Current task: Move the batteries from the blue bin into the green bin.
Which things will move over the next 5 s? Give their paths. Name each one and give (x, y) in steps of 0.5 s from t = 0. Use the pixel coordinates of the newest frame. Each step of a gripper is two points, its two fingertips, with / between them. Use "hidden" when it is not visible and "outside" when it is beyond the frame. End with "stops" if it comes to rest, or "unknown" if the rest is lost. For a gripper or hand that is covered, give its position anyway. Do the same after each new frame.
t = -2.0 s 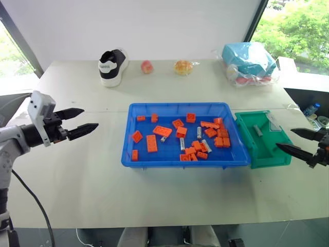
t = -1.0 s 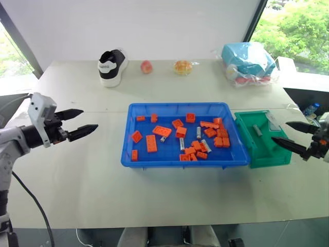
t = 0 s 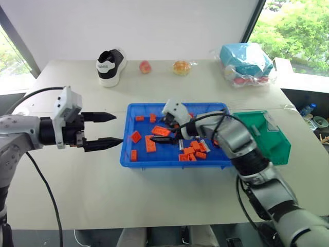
silver battery: (163, 137) (159, 138) (160, 138) (161, 138) (160, 137) (160, 138) (160, 138) hidden hidden (248, 134) hidden
long orange brick: (161, 131) (157, 131) (156, 131) (182, 123) (181, 123) hidden hidden (186, 125) stops
left gripper: (117, 117)/(124, 140) (118, 121)/(125, 144) (119, 121)/(126, 144) (119, 120)/(127, 143) (123, 120)/(130, 143) (118, 125)/(126, 148) (117, 123)/(126, 147) (124, 122)/(133, 145) (129, 118)/(137, 139) (131, 116)/(138, 138) (130, 119)/(138, 140)
right gripper: (158, 121)/(150, 138) (160, 125)/(153, 135) (158, 129)/(154, 133) (187, 119)/(181, 125) (160, 113)/(161, 136) (158, 127)/(161, 144) (156, 140)/(156, 146) (197, 79)/(199, 81) (250, 106)/(252, 109) (229, 90)/(215, 97) (184, 138)/(180, 142)

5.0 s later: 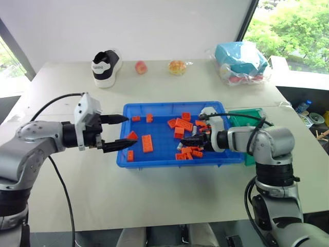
silver battery: (181, 145) (178, 142) (171, 142) (206, 136) (242, 130) hidden hidden hidden hidden (250, 128) hidden
silver battery: (194, 132) (194, 132) hidden hidden (194, 132) (196, 132) (195, 132) (196, 128) (214, 117) (247, 145) (256, 153)
long orange brick: (184, 125) (185, 125) (185, 125) (184, 125) (184, 125) (185, 125) (184, 125) (181, 124) (175, 122) stops
small orange brick: (173, 123) (173, 123) (173, 123) (173, 123) (173, 123) (174, 123) (173, 124) (172, 124) (167, 122) stops
left gripper: (130, 119)/(138, 140) (127, 118)/(137, 140) (126, 117)/(136, 139) (128, 116)/(137, 137) (129, 114)/(139, 136) (130, 114)/(139, 135) (129, 114)/(139, 136) (128, 115)/(138, 136) (130, 113)/(140, 134) (133, 113)/(142, 134) (135, 114)/(144, 136)
right gripper: (184, 138)/(180, 142) (174, 143)/(171, 145) (172, 142)/(170, 145) (208, 131)/(206, 134) (244, 121)/(242, 124) (209, 123)/(205, 126) (188, 130)/(184, 132) (191, 128)/(189, 130) (213, 112)/(210, 115) (247, 109)/(235, 115) (221, 128)/(212, 138)

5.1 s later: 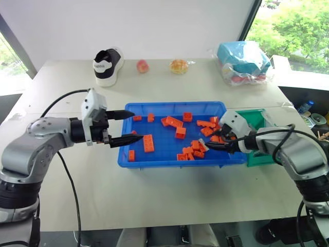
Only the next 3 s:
silver battery: (204, 145) (204, 145) (203, 144) (206, 137) (243, 103) (253, 131) (255, 131)
left gripper: (135, 114)/(144, 136) (134, 113)/(143, 135) (133, 111)/(142, 133) (131, 111)/(141, 133) (132, 113)/(141, 134) (129, 108)/(139, 129) (117, 106)/(125, 126)
right gripper: (213, 133)/(205, 144) (211, 137)/(206, 150) (205, 139)/(204, 150) (210, 136)/(209, 141) (246, 108)/(243, 110) (264, 114)/(250, 121) (253, 115)/(248, 131)

